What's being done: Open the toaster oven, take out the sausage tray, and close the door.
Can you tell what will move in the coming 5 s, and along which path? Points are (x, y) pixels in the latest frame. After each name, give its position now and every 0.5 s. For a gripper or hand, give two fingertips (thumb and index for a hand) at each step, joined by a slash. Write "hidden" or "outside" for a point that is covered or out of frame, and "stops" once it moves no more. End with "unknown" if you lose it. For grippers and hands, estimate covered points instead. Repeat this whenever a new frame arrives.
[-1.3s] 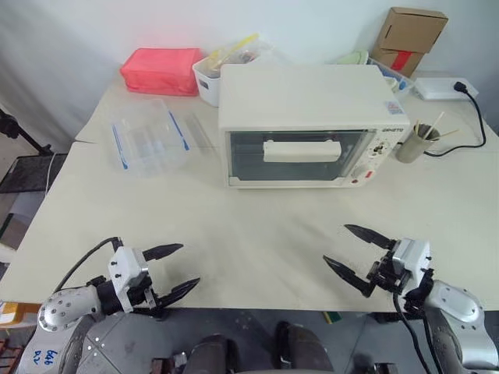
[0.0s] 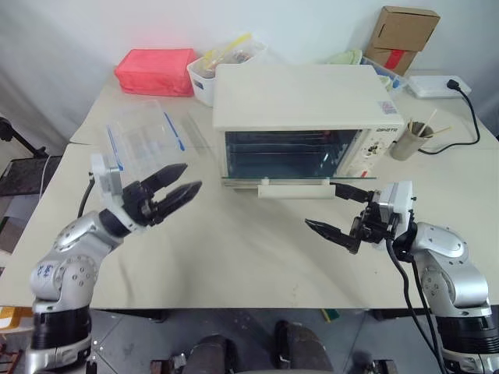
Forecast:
glass oven door with white handle: (292, 182) (294, 192) (293, 205) (289, 216) (286, 217) stops
metal baking tray: (282, 136) (286, 136) (288, 136) (286, 136) (283, 136) (280, 136) (278, 136) (279, 142) (280, 174) (281, 196) (276, 197)
red sausage: hidden hidden (334, 134) (332, 134) hidden hidden hidden (327, 143) (327, 173) (332, 191) (321, 187)
left gripper: (188, 164)/(202, 182) (216, 166)/(223, 175) (243, 184)/(244, 189) (249, 202)/(251, 208) (235, 201)/(243, 213) (222, 200)/(236, 218) (236, 163)/(250, 181) (246, 144)/(256, 161) (231, 148)/(242, 164) (211, 175)/(213, 185) (224, 190)/(219, 197)
right gripper: (328, 183)/(305, 220) (364, 196)/(337, 232) (406, 214)/(375, 246) (417, 203)/(385, 229) (366, 175)/(347, 193) (316, 147)/(310, 157) (297, 141)/(296, 147) (290, 149)/(291, 154) (289, 182)/(291, 187) (292, 203)/(294, 208) (287, 202)/(289, 208)
human hand: outside outside outside outside outside (478, 118)/(483, 127) (473, 114)/(479, 124) (469, 110)/(476, 120) (469, 110)/(475, 120) (471, 113)/(475, 123) (476, 112)/(477, 120)

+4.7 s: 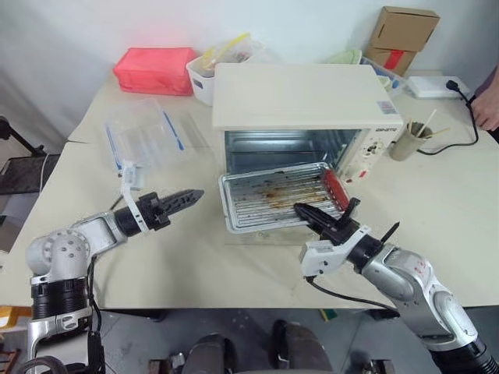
glass oven door with white handle: (283, 218) (283, 218) (283, 218) (283, 218) (283, 218) (286, 211) (290, 200) (293, 167) (299, 160) (309, 161) (325, 164)
metal baking tray: (281, 197) (272, 196) (269, 198) (245, 209) (203, 224) (179, 230) (158, 231) (167, 237) (219, 237) (270, 229) (293, 238)
red sausage: (336, 189) (310, 185) (291, 193) (265, 204) (225, 216) (202, 216) (182, 212) (194, 223) (242, 233) (286, 234) (326, 228)
left gripper: (204, 191)/(200, 196) (237, 189)/(232, 197) (241, 198)/(237, 204) (220, 211)/(217, 217) (180, 228)/(178, 234) (159, 239)/(158, 245) (141, 244)/(143, 250) (148, 248)/(149, 254) (192, 240)/(190, 246) (239, 224)/(236, 228) (268, 226)/(265, 230)
right gripper: (294, 204)/(296, 210) (282, 201)/(285, 206) (279, 202)/(281, 208) (303, 208)/(306, 222) (350, 224)/(351, 228) (354, 217)/(354, 220) (340, 210)/(340, 213) (351, 181)/(347, 188) (361, 224)/(356, 265) (399, 263)/(389, 305) (406, 273)/(391, 316)
human hand: (473, 115)/(476, 125) (478, 110)/(479, 118) (479, 111)/(479, 119) (477, 110)/(477, 119) (473, 109)/(473, 118) (473, 109)/(472, 117) (476, 110)/(476, 118) (480, 110)/(479, 118) (489, 116)/(488, 125) outside outside

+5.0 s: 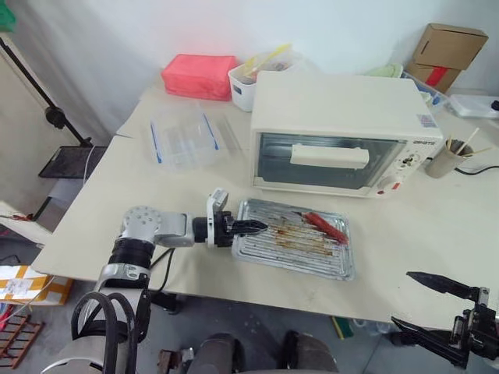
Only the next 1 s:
glass oven door with white handle: (325, 164) (312, 163) (305, 161)
metal baking tray: (293, 238) (283, 241) (277, 244)
red sausage: (326, 228) (314, 233) (306, 237)
left gripper: (268, 226)/(265, 230) (219, 223)/(224, 239) (172, 220)/(182, 250)
right gripper: (406, 273)/(391, 316) (396, 260)/(381, 302) (384, 245)/(372, 288)

